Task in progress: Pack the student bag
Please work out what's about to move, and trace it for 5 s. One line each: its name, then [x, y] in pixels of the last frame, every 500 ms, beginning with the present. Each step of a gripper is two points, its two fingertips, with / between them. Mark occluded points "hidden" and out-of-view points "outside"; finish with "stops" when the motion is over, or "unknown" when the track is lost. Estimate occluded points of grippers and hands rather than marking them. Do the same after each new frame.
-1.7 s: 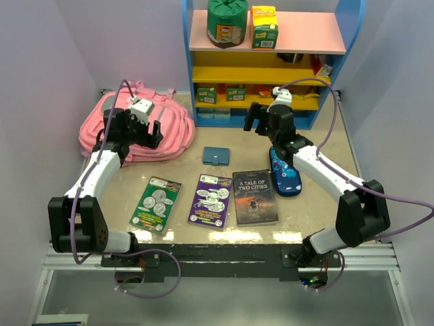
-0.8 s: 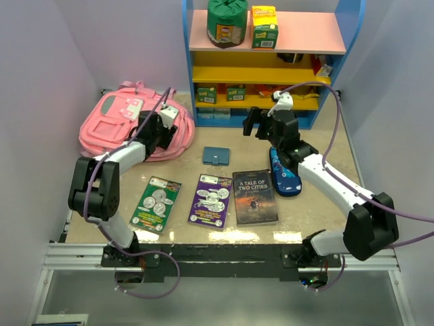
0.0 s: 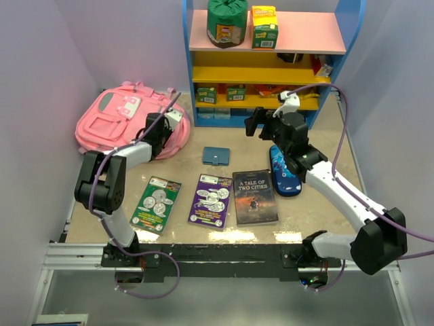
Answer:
pink backpack: [132, 122] [153, 143] [168, 166] [166, 188] [166, 189] [166, 189] [166, 189] [171, 187] [177, 178] [180, 173] [180, 174]
robot's left gripper: [158, 135]/[159, 135] [151, 113]/[151, 113] [157, 168]/[157, 169] [157, 197]/[158, 209] [164, 179]/[167, 206] [182, 183]/[180, 208] [180, 187]/[178, 212] [179, 195]/[175, 219] [174, 194]/[174, 204] [172, 189]/[172, 190] [169, 191]/[169, 192]
robot's right gripper: [246, 120]/[268, 121] [247, 120]/[269, 120] [242, 127]/[263, 125] [212, 166]/[230, 156] [206, 176]/[222, 163] [205, 182]/[220, 169] [187, 165]/[203, 155] [194, 159]/[194, 159] [211, 161]/[218, 159] [211, 170]/[221, 159] [210, 177]/[213, 163]

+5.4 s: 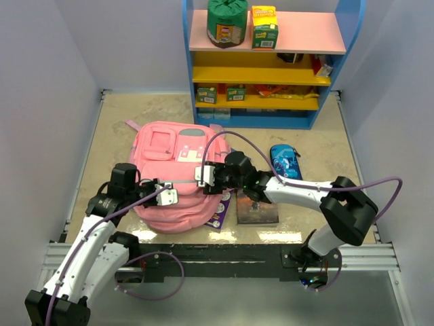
pink backpack: [180, 176] [180, 176] [180, 176] [181, 176] [183, 176] [183, 175] [183, 174] [183, 171] stops
robot's left gripper: [169, 191]/[169, 191] [169, 190]/[169, 191] [169, 190]/[169, 191] [170, 190]/[170, 191] [171, 190]/[171, 190] [172, 189]/[172, 190] [171, 164]/[178, 185] [145, 165]/[146, 187] [152, 172]/[149, 194] [151, 174]/[150, 184] [154, 181]/[154, 181]
robot's right gripper: [203, 185]/[204, 171] [201, 187]/[202, 176] [199, 191]/[201, 181] [201, 188]/[201, 188] [200, 195]/[201, 195] [193, 201]/[193, 201] [192, 197]/[193, 197] [198, 192]/[198, 192] [200, 189]/[201, 189] stops

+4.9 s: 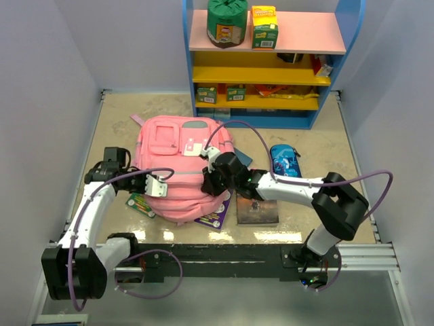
pink backpack: [184, 168] [181, 168] [182, 170] [161, 180] [157, 176] [169, 172] stops
green booklet: [152, 193] [152, 193] [152, 193] [147, 209] [150, 212] stops
robot's left gripper: [154, 182]/[154, 182] [155, 183]/[155, 183] [163, 187]/[163, 187] [166, 206]/[166, 206] [169, 199]/[169, 199] [174, 198]/[174, 199] [176, 196]/[176, 197] [181, 192]/[181, 192] [183, 177]/[187, 192] [189, 170]/[195, 184] [193, 175]/[199, 192]
robot's right gripper: [203, 187]/[203, 187] [203, 188]/[203, 188] [209, 186]/[209, 186] [196, 164]/[196, 163] [198, 162]/[198, 162] [203, 166]/[203, 165] [195, 186]/[195, 186] [184, 199]/[184, 199] [182, 205]/[184, 203] [203, 181]/[215, 172] [242, 156]/[260, 155]

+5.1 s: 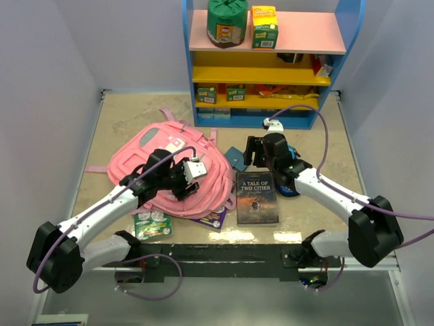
pink backpack: [171, 170] [168, 166] [167, 165] [166, 163] [164, 160] [166, 163] [169, 166] stops
teal wallet: [237, 159] [237, 159] [237, 159] [236, 159] [235, 158] [238, 154] [240, 146] [228, 158] [213, 181] [207, 181] [201, 181]
robot's left gripper: [191, 176]/[196, 191] [191, 177]/[191, 177] [188, 172]/[194, 187] [188, 180]/[189, 182] [185, 177]/[185, 177] [184, 173]/[184, 173] [183, 172]/[183, 172] [183, 170]/[184, 171] [184, 171]/[184, 171] [184, 172]/[185, 173] [186, 175]/[186, 175]
robot's right gripper: [244, 155]/[261, 155] [240, 158]/[260, 158] [240, 156]/[261, 156] [239, 158]/[260, 158] [241, 159]/[256, 159] [248, 157]/[248, 157] [250, 144]/[250, 144] [240, 161]/[240, 161] [226, 178]/[226, 178] [221, 179]/[221, 179] [214, 174]/[214, 174]

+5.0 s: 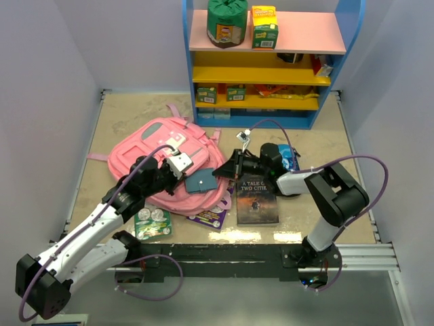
teal wallet: [201, 181] [203, 170] [192, 174] hidden hidden hidden hidden hidden hidden hidden hidden
robot's left gripper: [187, 175]/[187, 176] [189, 178]/[189, 178] [190, 176]/[190, 176] [190, 176]/[190, 176] [189, 172]/[195, 181] [172, 149]/[183, 164] [168, 156]/[177, 171] [170, 172]/[176, 189] [178, 183]/[180, 200] [184, 194]/[184, 197] [185, 192]/[185, 194]
robot's right gripper: [213, 172]/[213, 172] [214, 160]/[214, 160] [197, 170]/[197, 170] [205, 171]/[208, 170] [195, 193]/[201, 189] [182, 207]/[194, 197] [179, 204]/[185, 199] [185, 201]/[186, 201] [186, 200]/[186, 200] [186, 198]/[186, 198] [207, 179]/[207, 179]

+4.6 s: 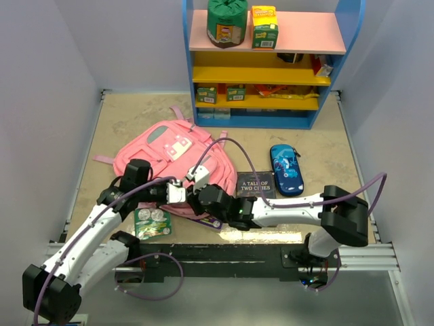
pink backpack: [174, 170] [172, 170] [164, 173] [174, 171] [189, 172] [187, 174] [185, 176] [183, 183] [183, 188] stops
robot's left gripper: [184, 193]/[184, 196] [184, 192]/[185, 195] [182, 196]/[182, 198] [184, 189]/[183, 191] [192, 171]/[193, 196] [215, 167]/[221, 187] [214, 176]/[217, 183] [204, 185]/[204, 185] [187, 195]/[187, 195] [184, 196]/[184, 197] [184, 197]/[184, 197]
robot's right gripper: [187, 196]/[187, 196] [212, 174]/[212, 174] [207, 155]/[208, 155] [218, 153]/[218, 152] [230, 160]/[230, 160] [229, 161]/[229, 161] [223, 168]/[223, 168] [216, 171]/[230, 166] [217, 170]/[236, 156] [218, 186]/[230, 171] [217, 193]/[228, 180]

